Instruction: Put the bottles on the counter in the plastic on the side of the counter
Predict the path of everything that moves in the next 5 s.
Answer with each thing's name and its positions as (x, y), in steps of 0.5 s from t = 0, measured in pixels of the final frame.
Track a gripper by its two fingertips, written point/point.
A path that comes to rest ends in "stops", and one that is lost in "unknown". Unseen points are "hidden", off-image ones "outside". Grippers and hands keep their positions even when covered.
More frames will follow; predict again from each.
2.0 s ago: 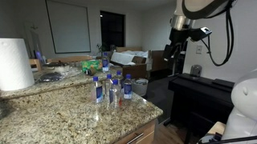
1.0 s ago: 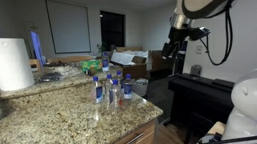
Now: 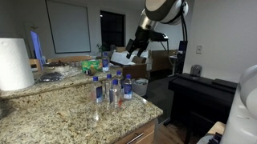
clear water bottle with blue cap: (128, 87) (128, 87) (128, 87) (127, 87) (127, 87) (129, 87) (131, 87) (130, 87) (130, 87) (131, 87) (132, 85)
gripper: (138, 57)/(128, 58) (137, 59)/(128, 61) (135, 66)/(127, 68) (130, 76)/(123, 77) (129, 75)/(124, 77) (127, 80)/(124, 82) (127, 79)/(126, 80) (127, 78)/(126, 80) (130, 74)/(127, 78) (131, 77)/(129, 79) (132, 76)/(130, 78)

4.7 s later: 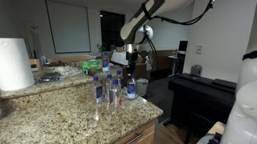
clear water bottle with blue cap: (132, 87) (133, 84) (139, 82) (142, 87) (143, 91) hidden hidden hidden hidden hidden hidden
gripper: (131, 77)/(130, 79) (132, 75)/(131, 76) (141, 72)/(139, 72) (147, 79)/(144, 79) (146, 88)/(143, 87) (145, 90)/(142, 89) (143, 89)/(137, 88) (133, 76)/(125, 74) (121, 62)/(115, 60) (122, 65)/(116, 66) (123, 71)/(117, 72)

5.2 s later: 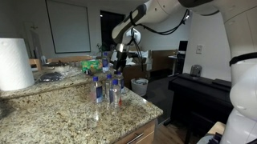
clear water bottle with blue cap: (119, 83) (120, 83) (120, 84) (120, 84) (120, 84) (120, 84) (129, 81) (140, 79) (141, 88) (141, 93) (143, 96)
gripper: (121, 72)/(116, 74) (117, 76)/(115, 77) (117, 76)/(116, 76) (119, 74)/(115, 75) (122, 72)/(116, 74) (121, 75)/(118, 76) (125, 73)/(123, 73) (142, 71)/(140, 72) (143, 85)/(140, 85) (144, 91)/(141, 90) (146, 92)/(143, 91)

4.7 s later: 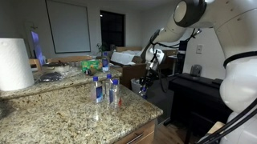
gripper: (144, 91)/(141, 90) (147, 93)/(144, 92) (147, 94)/(143, 93) (143, 90)/(136, 89) (131, 75)/(123, 73) (111, 63)/(104, 61) (108, 69)/(103, 71) (111, 73)/(107, 77) (110, 78)/(106, 81) (107, 78)/(106, 80) (106, 77)/(106, 77)

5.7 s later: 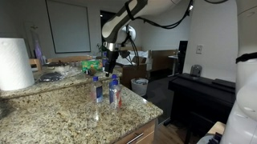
clear water bottle with blue cap: (114, 88) (114, 88) (114, 88) (114, 88) (114, 88) (116, 86) (122, 80) (133, 77) (144, 83) (141, 93) (139, 97)
gripper: (111, 73)/(107, 77) (118, 74)/(114, 78) (117, 77)/(115, 79) (117, 77)/(115, 79) (117, 76)/(114, 79) (116, 78)/(113, 80) (117, 75)/(116, 77) (136, 66)/(134, 66) (150, 78)/(147, 78) (141, 89)/(138, 88) (142, 93)/(139, 92)

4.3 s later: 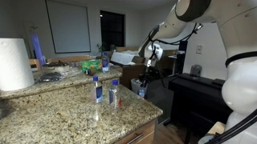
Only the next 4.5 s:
clear water bottle with blue cap: (142, 92) (140, 96) (140, 98) hidden hidden hidden hidden hidden hidden hidden
gripper: (145, 87)/(142, 87) (141, 91)/(138, 91) (142, 94)/(139, 93) (144, 91)/(140, 91) (141, 88)/(134, 87) (124, 67)/(116, 66) (111, 59)/(103, 58) (113, 67)/(110, 69) (113, 76)/(112, 81) (113, 83)/(112, 88)

